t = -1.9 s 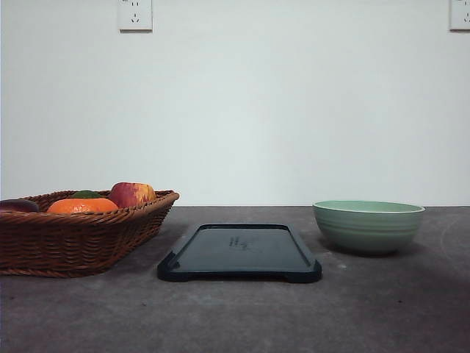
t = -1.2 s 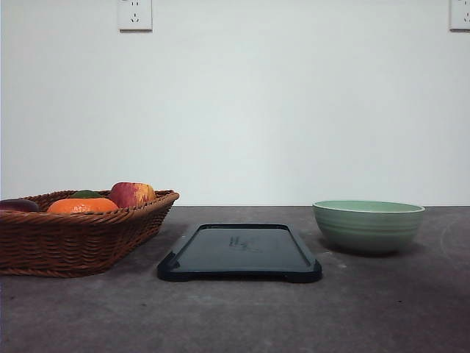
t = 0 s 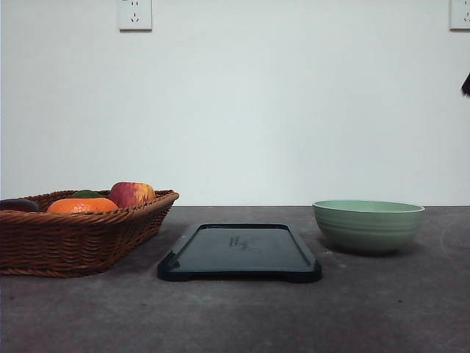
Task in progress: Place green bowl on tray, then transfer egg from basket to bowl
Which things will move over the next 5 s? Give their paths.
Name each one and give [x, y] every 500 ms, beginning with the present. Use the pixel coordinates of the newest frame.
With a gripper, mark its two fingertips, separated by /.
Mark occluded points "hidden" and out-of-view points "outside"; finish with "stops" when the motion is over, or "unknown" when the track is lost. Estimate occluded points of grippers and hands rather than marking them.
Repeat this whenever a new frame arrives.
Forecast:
green ribbed bowl: [369, 227] [369, 227] [369, 227] [369, 227] [369, 227] [369, 226] [372, 226] [374, 226] [375, 210] [323, 159] [245, 159]
robot's left gripper: outside outside outside/[8, 110] outside/[8, 111] outside/[8, 111] outside/[8, 111] outside/[8, 111] outside/[8, 111] outside/[7, 112] outside/[8, 111] outside/[11, 107]
robot's right gripper: [465, 87]/[466, 87] [439, 133]/[440, 133] [421, 131]/[454, 146] [423, 112]/[457, 123] [398, 158]/[430, 166] [408, 203]/[435, 207] [409, 218]/[415, 219] [415, 219]/[415, 219] [417, 201]/[418, 201] [362, 145]/[362, 146] [281, 153]/[282, 153]

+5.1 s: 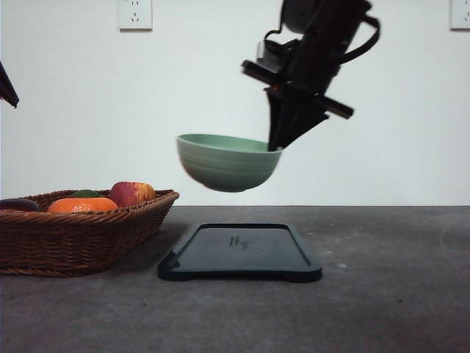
green ribbed bowl: [229, 162] [227, 201] [232, 214] [238, 221] stops
robot's left gripper: outside/[11, 107] outside/[11, 107] outside/[11, 107] outside/[11, 108] outside/[11, 107] outside/[11, 107] [17, 126]/[48, 113] [75, 160]/[101, 155] [75, 223]/[102, 221] [82, 230]/[95, 229] [76, 227]/[89, 226]
robot's right gripper: [270, 156]/[270, 156] [264, 196]/[264, 196] [274, 206]/[279, 207] [273, 188]/[285, 191] [298, 144]/[310, 147] [375, 118]/[388, 123] [413, 127]/[426, 131] stops

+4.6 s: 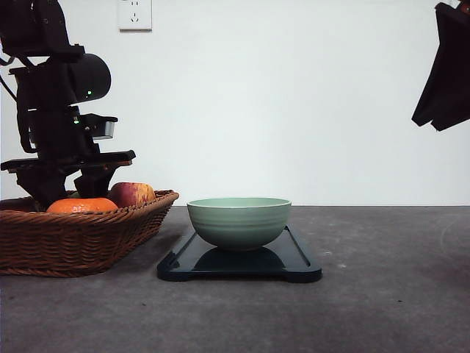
brown egg: hidden hidden [142, 90] [209, 99] [243, 163] [241, 202] [240, 212] hidden hidden hidden hidden
robot's left gripper: [82, 230]/[94, 229] [74, 217]/[87, 216] [117, 116]/[128, 112] [216, 91]/[227, 86] [246, 161]/[258, 158] [246, 206]/[258, 204] [243, 217]/[255, 216] [239, 228]/[261, 227] [239, 213]/[264, 211] [219, 160]/[245, 153] [86, 147]/[115, 137]
robot's right gripper: [411, 126]/[425, 130] [411, 126]/[425, 130] [408, 122]/[421, 126] [404, 117]/[417, 122] [404, 117]/[417, 122] [404, 117]/[417, 122] [404, 117]/[417, 122] [404, 117]/[417, 122] [404, 117]/[417, 122] [407, 122]/[421, 126] [410, 125]/[424, 129]

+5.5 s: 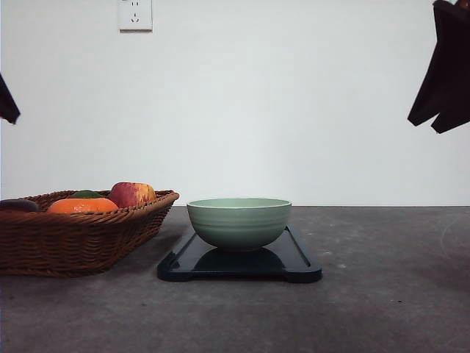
robot's left gripper: outside/[13, 124] outside outside outside outside stops
robot's right gripper: [405, 125]/[426, 132] [404, 123]/[405, 123] [401, 120]/[402, 120] [401, 120]/[402, 120] [401, 119]/[402, 120] [401, 119]/[402, 120] [404, 102]/[405, 103] outside outside stops

